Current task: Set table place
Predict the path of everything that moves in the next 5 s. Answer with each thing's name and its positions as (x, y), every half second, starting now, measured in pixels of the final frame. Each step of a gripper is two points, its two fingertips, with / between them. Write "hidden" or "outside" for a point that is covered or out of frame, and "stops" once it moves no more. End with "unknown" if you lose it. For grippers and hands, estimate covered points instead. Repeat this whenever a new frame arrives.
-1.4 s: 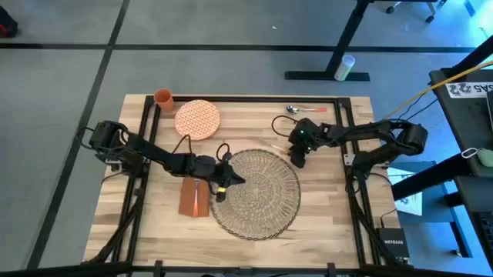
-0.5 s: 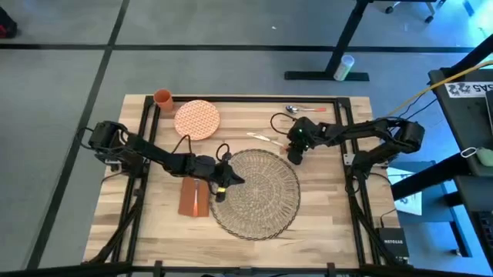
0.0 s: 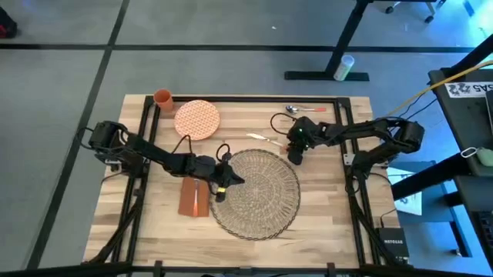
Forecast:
knife with orange handle: (271, 142) (272, 145) (273, 149) (274, 152) (276, 152) (280, 152) (283, 150) (283, 147) stops
left gripper: (245, 181)/(245, 182) (245, 172)/(245, 174) (244, 164)/(244, 165) (244, 155)/(244, 157) (243, 158)/(243, 159) (243, 159)/(243, 161) (243, 160)/(243, 161) (243, 161)/(243, 163) (243, 167)/(243, 169) (243, 171)/(243, 173) (243, 166)/(243, 167)
right gripper: (287, 146)/(286, 150) (288, 150)/(287, 154) (290, 154)/(289, 158) (292, 158)/(290, 162) (294, 158)/(292, 161) (295, 157)/(294, 160) (300, 156)/(298, 159) (300, 152)/(299, 155) stops

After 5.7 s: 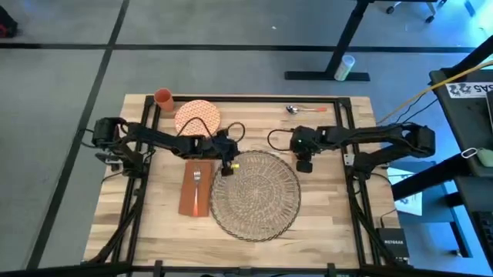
knife with orange handle: (279, 152) (277, 151) (275, 150) (276, 152) (280, 162) (281, 173) (273, 182) (266, 190) (263, 187) (267, 186) (268, 187)
left gripper: (240, 152)/(240, 154) (241, 152)/(241, 154) (241, 153)/(241, 154) (243, 154)/(243, 156) (246, 160)/(246, 161) (247, 161)/(247, 163) (247, 165)/(247, 166) (247, 168)/(247, 169) (246, 176)/(246, 177) (246, 180)/(246, 181) (246, 182)/(246, 184)
right gripper: (297, 155)/(296, 158) (295, 154)/(294, 157) (293, 153)/(293, 156) (294, 155)/(293, 158) (298, 166)/(297, 169) (303, 182)/(302, 184) (290, 197)/(288, 199) (278, 212)/(275, 213) (271, 212)/(268, 214) (277, 209)/(274, 210) (278, 208)/(275, 210)

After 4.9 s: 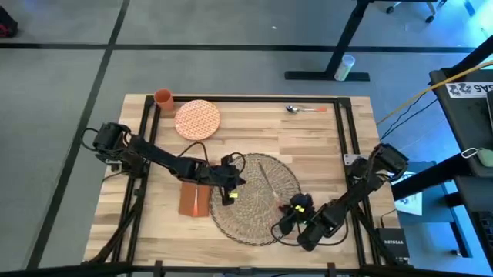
knife with orange handle: (270, 186) (261, 193) (257, 197) (257, 198) (257, 198) (257, 198) (257, 197) (254, 196) (253, 196) (258, 199) (259, 199)
left gripper: (246, 182)/(246, 183) (245, 184)/(245, 186) (243, 187)/(243, 188) (239, 190)/(239, 192) (234, 190)/(234, 192) (235, 189)/(235, 190) (233, 185)/(233, 187) stops
right gripper: (281, 206)/(278, 209) (275, 210)/(271, 214) (270, 205)/(267, 213) (261, 196)/(260, 209) (253, 179)/(253, 193) (251, 175)/(252, 189) (248, 178)/(251, 191) (244, 181)/(249, 192) (241, 183)/(247, 192) (246, 181)/(251, 189) (248, 180)/(253, 188)

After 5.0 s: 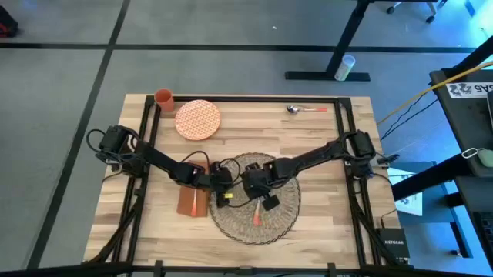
knife with orange handle: (259, 199) (259, 202) (259, 206) (259, 206) (263, 205) (266, 207) stops
right gripper: (248, 180)/(253, 188) (248, 189)/(254, 196) (249, 196)/(255, 203) (248, 198)/(254, 205) (251, 199)/(256, 206) (251, 199)/(258, 207) (246, 200)/(257, 212) (242, 208)/(255, 221) (241, 212)/(255, 224) (242, 217)/(257, 225) (243, 217)/(258, 225)

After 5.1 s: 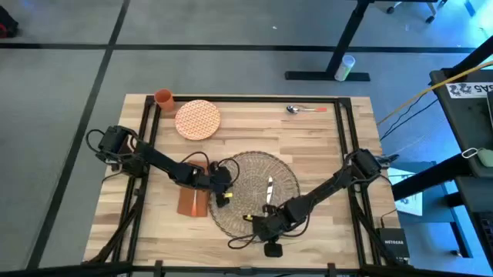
knife with orange handle: (267, 205) (268, 203) (270, 194) stops
left gripper: (233, 184)/(233, 185) (233, 184)/(233, 185) (232, 187)/(232, 188) (232, 188)/(232, 190) (232, 189)/(232, 190) (232, 189)/(232, 190) (232, 189)/(232, 190) (232, 189)/(232, 190) (232, 194)/(232, 196) (237, 189)/(237, 190) (237, 176)/(237, 177)
right gripper: (243, 217)/(258, 225) (243, 217)/(258, 225) (245, 208)/(259, 216) (246, 202)/(260, 211) (246, 195)/(260, 205) (246, 194)/(260, 203) (247, 195)/(261, 203) (245, 175)/(257, 186) (257, 160)/(265, 172) (283, 134)/(285, 150) (292, 121)/(293, 137)

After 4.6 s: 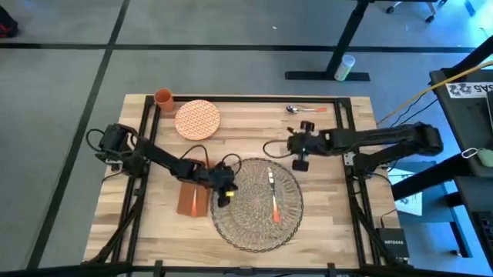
round woven placemat: (257, 205) (256, 199) (254, 193) stops
left gripper: (238, 187)/(238, 189) (237, 173)/(237, 175) (236, 161)/(236, 163) (239, 163)/(239, 164) stops
right gripper: (288, 129)/(290, 145) (293, 119)/(294, 135) (295, 113)/(295, 127) (291, 110)/(293, 122) (292, 106)/(294, 117) (295, 102)/(296, 113) (297, 101)/(298, 113) (301, 103)/(302, 113) (305, 105)/(305, 112) (305, 108)/(304, 112) (304, 112)/(303, 115)

